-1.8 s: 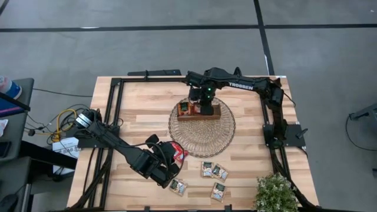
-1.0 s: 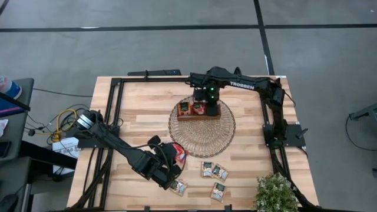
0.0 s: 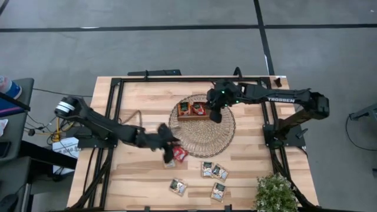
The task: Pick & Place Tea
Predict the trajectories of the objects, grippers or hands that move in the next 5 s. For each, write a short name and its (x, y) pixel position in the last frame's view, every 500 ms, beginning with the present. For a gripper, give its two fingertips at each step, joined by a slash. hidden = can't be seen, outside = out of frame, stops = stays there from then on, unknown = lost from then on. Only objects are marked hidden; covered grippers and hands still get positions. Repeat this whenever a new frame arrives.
robot's left gripper: (181, 141)/(182, 144) (164, 121)/(165, 124) (162, 119)/(163, 123) (162, 119)/(163, 122) (162, 119)/(163, 123) (162, 119)/(163, 123) (162, 119)/(163, 123) (162, 119)/(163, 123) (163, 125)/(163, 128) (167, 137)/(169, 139) (168, 143)/(170, 145)
robot's right gripper: (204, 108)/(204, 105) (198, 108)/(198, 106) (199, 110)/(199, 108) (202, 111)/(202, 109) (200, 109)/(201, 107) (202, 109)/(203, 108) (201, 109)/(202, 107) (201, 110)/(202, 108) (194, 127)/(194, 125) (200, 136)/(200, 134) (204, 146)/(204, 144)

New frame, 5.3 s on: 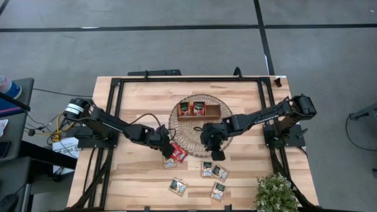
red tea bag: (174, 151) (176, 153) (177, 153) (177, 153) (183, 154) (184, 154) (185, 155) (176, 147) (175, 145) (177, 148) (181, 139)
red tea bag: (180, 154) (181, 156) (181, 156) (181, 156) (186, 155) (187, 155) (187, 157) (180, 150) (177, 148) (176, 151) (175, 152)
robot's left gripper: (167, 145)/(169, 147) (171, 150)/(173, 151) (173, 148)/(173, 148) (175, 150)/(177, 152) (174, 151)/(179, 155) (175, 150)/(175, 150) (176, 152)/(178, 155) (165, 145)/(169, 149) (166, 146)/(166, 146) (175, 147)/(175, 147) (178, 136)/(178, 136)
robot's right gripper: (205, 151)/(205, 148) (206, 152)/(205, 150) (205, 152)/(205, 149) (207, 153)/(206, 151) (207, 154)/(207, 152) (207, 154)/(207, 152) (207, 154)/(207, 152) (207, 154)/(207, 152) (207, 154)/(207, 152) (205, 155)/(205, 152) (193, 152)/(192, 150)

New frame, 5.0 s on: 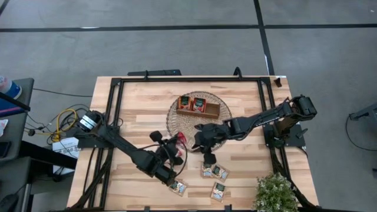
red tea bag: (181, 139) (181, 138) (177, 150) (169, 167) (162, 186) (163, 195) (168, 194) (166, 192) (168, 196) (173, 206) (178, 188)
robot's left gripper: (178, 136)/(178, 136) (179, 137)/(179, 137) (177, 146)/(177, 146) (175, 162)/(175, 162) (165, 196)/(165, 196) (165, 186)/(165, 186) (176, 188)/(176, 188) (173, 189)/(173, 189) (172, 178)/(172, 178) (179, 200)/(179, 200) (182, 186)/(182, 186)
robot's right gripper: (193, 152)/(192, 150) (187, 142)/(187, 140) (188, 144)/(188, 141) (188, 149)/(187, 146) (188, 158)/(186, 154) (194, 165)/(192, 162) (195, 170)/(193, 167) (202, 176)/(199, 174) (195, 170)/(193, 168) (203, 178)/(202, 176) (213, 186)/(211, 184)

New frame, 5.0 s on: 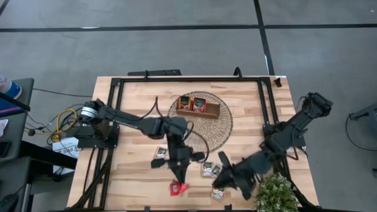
red tea bag: (178, 188) (180, 160) (172, 160) (199, 147) (200, 144) (199, 145) (200, 146) (200, 146) (201, 145) (203, 143) (212, 138)
robot's left gripper: (182, 186)/(182, 186) (183, 159)/(183, 159) (175, 159)/(175, 159) (201, 143)/(201, 143) (202, 140)/(202, 140) (200, 142)/(200, 142) (202, 143)/(202, 143) (202, 143)/(202, 143) (203, 141)/(203, 141) (206, 138)/(205, 140) (200, 137)/(198, 143)
robot's right gripper: (213, 186)/(211, 184) (212, 154)/(211, 153) (206, 149)/(205, 148) (215, 134)/(215, 134) (209, 135)/(209, 134) (212, 139)/(209, 134) (210, 143)/(207, 140) (209, 144)/(207, 141) (208, 145)/(207, 144) (208, 144)/(208, 144) (216, 139)/(216, 139)

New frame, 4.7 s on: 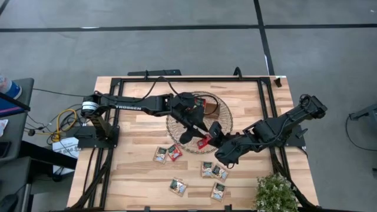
red tea bag: (204, 142) (216, 135) (222, 130) (217, 132) (213, 131) (213, 130) (214, 129) (208, 130) (199, 137) stops
robot's left gripper: (208, 132)/(206, 137) (200, 139)/(198, 146) (208, 133)/(207, 141) (211, 126)/(212, 134) (211, 124)/(212, 132) (212, 123)/(213, 128) (213, 130)/(213, 130) (209, 130)/(209, 130) (196, 138)/(196, 138) stops
robot's right gripper: (208, 143)/(208, 143) (220, 135)/(220, 135) (226, 127)/(226, 127) (224, 130)/(224, 130) (219, 129)/(219, 129) (218, 130)/(218, 130) (218, 127)/(218, 126) (228, 124)/(227, 115) (216, 125)/(214, 117) (209, 141)/(205, 132) (211, 143)/(207, 135)

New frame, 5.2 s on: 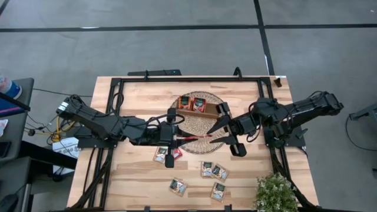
red tea bag: (198, 137) (196, 136) (199, 114) (198, 104) stops
robot's left gripper: (198, 137)/(198, 137) (199, 135)/(199, 136) (194, 130)/(195, 141) (188, 132)/(189, 143) (173, 132)/(173, 143) (172, 135)/(172, 146) (172, 135)/(172, 146) (172, 135)/(171, 146) (172, 140)/(171, 151) (163, 131)/(165, 140) (155, 124)/(157, 127)
robot's right gripper: (211, 142)/(208, 135) (208, 138)/(208, 138) (203, 122)/(203, 122) (203, 99)/(203, 99) (198, 107)/(198, 107) (199, 105)/(199, 105) (201, 101)/(201, 101) (201, 102)/(201, 102) (200, 106)/(201, 102) (199, 119)/(198, 112) (195, 138)/(193, 131)

